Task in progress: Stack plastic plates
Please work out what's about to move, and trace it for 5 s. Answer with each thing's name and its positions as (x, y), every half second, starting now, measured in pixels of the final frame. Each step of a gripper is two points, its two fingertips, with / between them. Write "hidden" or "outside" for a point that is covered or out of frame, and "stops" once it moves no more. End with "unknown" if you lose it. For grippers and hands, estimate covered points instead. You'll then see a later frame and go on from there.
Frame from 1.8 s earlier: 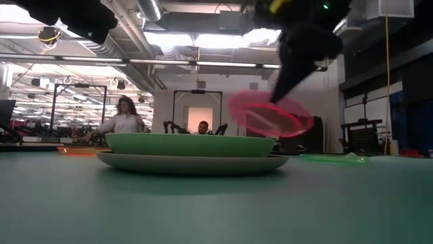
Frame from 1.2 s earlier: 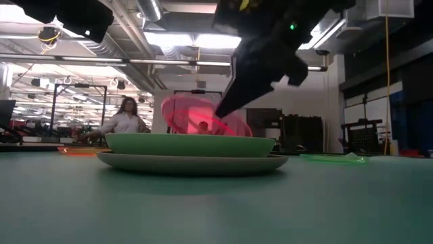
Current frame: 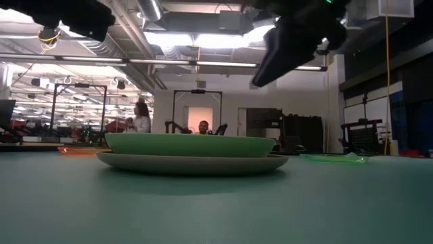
translucent green plate: (334, 159) (334, 159) (334, 159) (321, 156) (307, 154) (280, 145) (243, 133) (213, 123) hidden hidden hidden
robot's left gripper: (113, 21)/(101, 15) (131, 55)/(126, 52) (128, 61)/(123, 57) stops
robot's right gripper: (257, 86)/(254, 85) (301, 125)/(302, 121) (310, 152)/(313, 149) (315, 163)/(318, 160) (315, 159)/(315, 159) (268, 118)/(268, 118) (229, 105)/(229, 105) (222, 117)/(222, 117) (220, 111)/(219, 111) (238, 109)/(238, 104) (251, 141)/(250, 136)

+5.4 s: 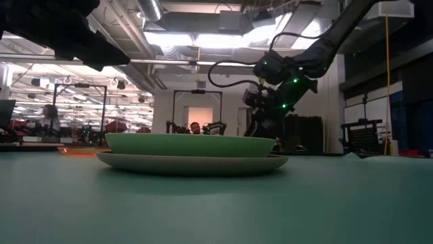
robot's left gripper: (128, 60)/(123, 56) (135, 61)/(131, 58) (138, 64)/(135, 61) (138, 64)/(135, 61) (138, 64)/(135, 61) (139, 64)/(136, 62) (139, 65)/(136, 63) (139, 66)/(135, 64) (140, 67)/(138, 65) (142, 87)/(146, 88) (122, 121)/(128, 123)
robot's right gripper: (246, 146)/(244, 141) (240, 153)/(237, 149) (238, 157)/(236, 152) (239, 157)/(239, 156) (235, 149)/(235, 149) (220, 117)/(220, 117) (226, 114)/(226, 114) (224, 131)/(222, 129) (244, 86)/(236, 86) (265, 112)/(263, 111) (263, 114)/(262, 113)

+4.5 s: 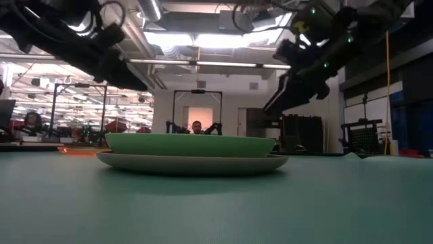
translucent orange plate: (87, 151) (87, 151) (87, 151) (87, 151) (98, 151) (139, 131) (181, 102) (193, 114) (192, 134) hidden hidden
robot's left gripper: (142, 87)/(146, 88) (122, 121)/(128, 123) (109, 145)/(116, 149) (107, 151)/(111, 154) (114, 152)/(114, 152) (141, 128)/(141, 128) (166, 87)/(166, 87) (166, 97)/(166, 97) (173, 127)/(170, 128) (166, 96)/(157, 97) (172, 89)/(168, 89)
robot's right gripper: (265, 112)/(263, 111) (263, 114)/(262, 113) (263, 114)/(262, 112) (263, 114)/(262, 112) (262, 113)/(261, 111) (262, 111)/(260, 110) (263, 103)/(260, 104) (262, 109)/(259, 109) (263, 110)/(260, 111) (260, 95)/(258, 98) (259, 101)/(257, 104)

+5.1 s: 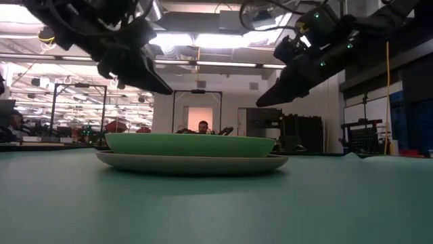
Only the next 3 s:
robot's left gripper: (170, 91)/(168, 91) (150, 90)/(147, 89) (129, 85)/(128, 85) (122, 66)/(121, 66) (117, 68)/(117, 67) (112, 62)/(112, 62) (112, 62)/(112, 62)
robot's right gripper: (258, 102)/(257, 104) (276, 107)/(274, 110) (299, 84)/(299, 84) (320, 80)/(320, 80) (332, 81)/(332, 81) stops

